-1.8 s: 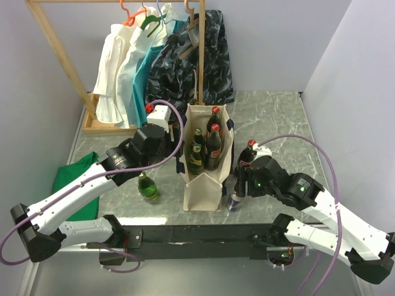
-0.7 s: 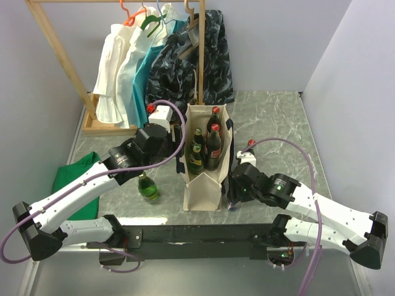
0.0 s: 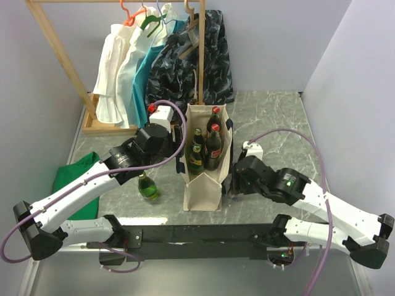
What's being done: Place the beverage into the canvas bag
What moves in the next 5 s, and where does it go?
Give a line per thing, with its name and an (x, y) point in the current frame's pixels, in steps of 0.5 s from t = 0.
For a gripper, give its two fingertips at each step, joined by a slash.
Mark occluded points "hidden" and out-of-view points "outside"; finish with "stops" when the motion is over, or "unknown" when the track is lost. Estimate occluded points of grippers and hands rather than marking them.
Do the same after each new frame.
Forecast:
silver and blue drink can: (236, 188) (238, 178) (243, 166) (248, 149) (240, 137) (221, 137) (204, 149) (202, 151) (200, 162) (197, 168) (195, 172)
robot's left gripper: (167, 140)/(184, 143) (167, 140)/(184, 143) (167, 140)/(184, 143) (172, 144)/(182, 146) (177, 155)/(185, 157) (180, 161)/(184, 162) (180, 162)/(180, 162) (177, 162)/(177, 162) (180, 162)/(180, 162) stops
robot's right gripper: (231, 185)/(246, 183) (234, 173)/(249, 171) (239, 159)/(255, 158) (246, 144)/(263, 143) (237, 131)/(255, 128) (214, 131)/(231, 127) (198, 144)/(214, 139) (197, 145)/(213, 140) (194, 156)/(209, 150) (189, 161)/(203, 156) (185, 163)/(199, 157)

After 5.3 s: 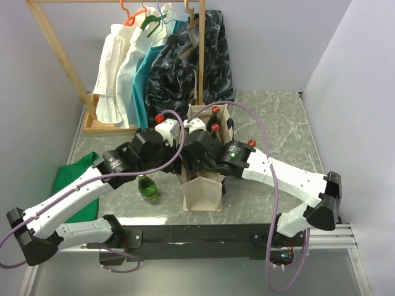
robot's right gripper: (185, 165)/(198, 159) (185, 166)/(198, 160) (184, 169)/(197, 163) (187, 166)/(200, 161) (186, 168)/(200, 162) (187, 168)/(200, 163) (188, 171)/(201, 166) stops

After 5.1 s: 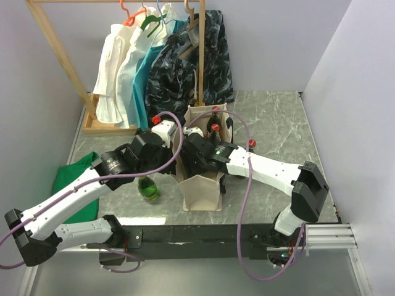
robot's left gripper: (175, 162)/(175, 162) (175, 162)/(175, 162) (175, 162)/(175, 162) (175, 162)/(175, 162) (175, 162)/(175, 162) (175, 160)/(176, 161) (172, 158)/(178, 159) (164, 149)/(175, 152) (149, 141)/(163, 142) (141, 143)/(154, 141) (140, 138)/(151, 137)
robot's right gripper: (187, 172)/(201, 167) (186, 167)/(201, 162) (185, 167)/(200, 161) (184, 163)/(200, 158) (185, 157)/(201, 151) (190, 150)/(207, 145) (199, 143)/(216, 139) (202, 144)/(220, 140) (205, 145)/(224, 142) stops

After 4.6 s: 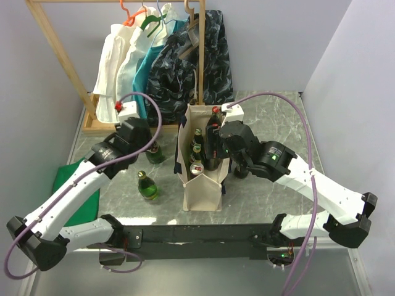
green Perrier bottle: (153, 150) (153, 150) (153, 150) (153, 150) (153, 150) (153, 150) (153, 150) (153, 150) (153, 147) (152, 144) (150, 138)
robot's left gripper: (137, 140)/(150, 138) (140, 137)/(152, 135) (145, 132)/(156, 131) (145, 135)/(156, 135) (147, 136)/(155, 135) (148, 136)/(154, 136) (148, 136)/(154, 135) (148, 136)/(154, 136) (146, 135)/(152, 135) (146, 128)/(153, 128) (147, 123)/(153, 123)

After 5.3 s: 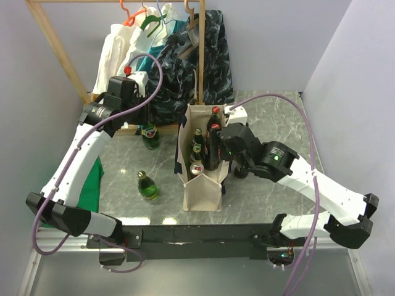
green Perrier bottle: (149, 134) (149, 128) (148, 123) (156, 123) (161, 123) (182, 129) (200, 145) (210, 153) (213, 158) (215, 163) (215, 166)
robot's left gripper: (145, 117)/(152, 118) (144, 109)/(151, 110) (142, 101)/(150, 102) (152, 99)/(159, 101) (157, 97)/(164, 100) (182, 102)/(188, 106) (203, 118)/(208, 122) (214, 133)/(220, 137) (215, 140)/(221, 143) (218, 144)/(223, 148) (217, 147)/(223, 151)
robot's right gripper: (211, 147)/(231, 143) (220, 158)/(238, 155) (224, 166)/(226, 166) (227, 167)/(227, 167) stops

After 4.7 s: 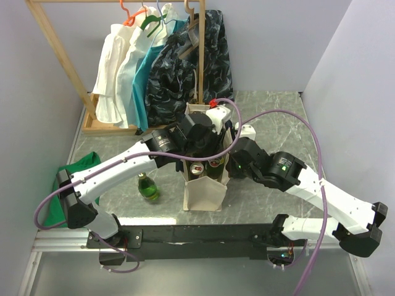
green Perrier bottle: (215, 164) (215, 168) (214, 171) (214, 173) (214, 174) stops
robot's left gripper: (217, 145)/(223, 149) (217, 149)/(223, 152) (216, 154)/(221, 157) (216, 156)/(221, 160) (215, 159)/(220, 163) (218, 158)/(223, 161) (216, 155)/(224, 160) (214, 149)/(226, 156) (209, 143)/(224, 150) (199, 134)/(217, 144) (188, 126)/(210, 137)
robot's right gripper: (228, 167)/(228, 167) (228, 167)/(228, 167) (228, 167)/(228, 167) (228, 167)/(228, 167) (229, 167)/(229, 167) (229, 168)/(230, 168) (230, 168)/(230, 168) (228, 168)/(231, 167) (226, 168)/(233, 167) (224, 166)/(233, 165) (225, 159)/(238, 158)

